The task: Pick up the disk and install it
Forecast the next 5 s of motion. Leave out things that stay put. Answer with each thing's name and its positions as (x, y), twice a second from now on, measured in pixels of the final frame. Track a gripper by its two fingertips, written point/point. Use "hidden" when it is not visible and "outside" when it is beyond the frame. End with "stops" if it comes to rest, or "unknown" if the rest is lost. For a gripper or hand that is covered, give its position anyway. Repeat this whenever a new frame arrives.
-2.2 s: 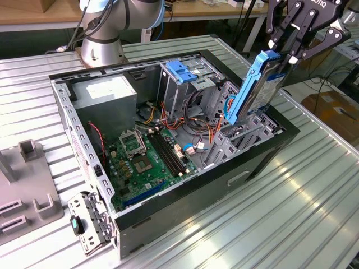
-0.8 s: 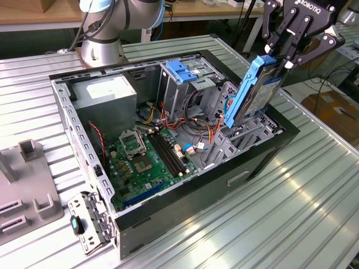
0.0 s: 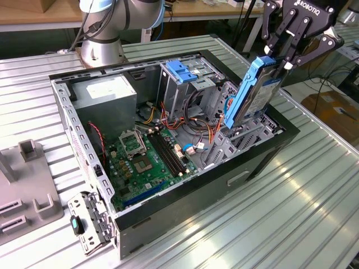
hard disk in blue caddy: (257, 91) (257, 91) (256, 92) (256, 93) (256, 93) (256, 94) (255, 95) stops
gripper: (267, 67)/(277, 76) (266, 68)/(276, 76) (266, 68)/(276, 77) (266, 69)/(276, 77) (265, 70)/(275, 79) (265, 72)/(275, 80) (265, 74)/(274, 82) stops

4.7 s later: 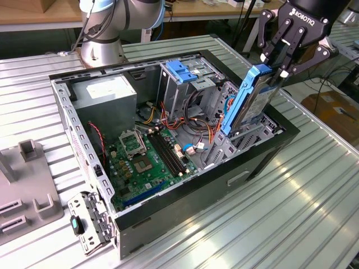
hard disk in blue caddy: (254, 98) (254, 98) (254, 98) (254, 99) (253, 99) (253, 100) (253, 101) (252, 103) (252, 104) (251, 105) (249, 108)
gripper: (263, 75)/(273, 83) (263, 75)/(273, 83) (264, 75)/(274, 83) (263, 76)/(273, 84) (263, 76)/(273, 84) (263, 77)/(273, 85) (262, 78)/(272, 86) (261, 80)/(271, 88) (260, 81)/(270, 89) (260, 83)/(269, 91) (258, 86)/(267, 94)

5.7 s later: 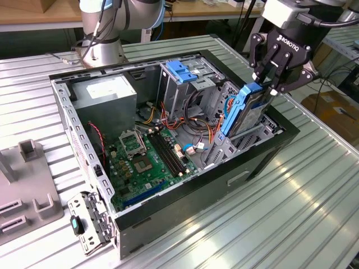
hard disk in blue caddy: (247, 112) (246, 113) (246, 114) (244, 117) (243, 120) (241, 122) (240, 125) (239, 127) (237, 129) (234, 135) (232, 139)
gripper: (255, 91)/(264, 99) (254, 91)/(263, 100) (254, 92)/(263, 100) (251, 97)/(260, 105) (249, 100)/(258, 108) (248, 103)/(256, 111) (247, 104)/(256, 112) (246, 107)/(254, 115) (243, 111)/(251, 119) stops

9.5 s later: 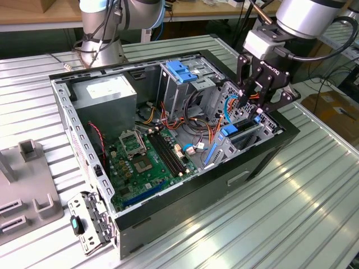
gripper: (242, 106)/(252, 116) (242, 105)/(253, 116) (241, 104)/(251, 114) (238, 101)/(248, 111) (236, 97)/(246, 107) (234, 95)/(244, 104) (232, 91)/(241, 101) (232, 88)/(242, 98) (236, 87)/(246, 96) (238, 89)/(247, 98) (237, 92)/(247, 101)

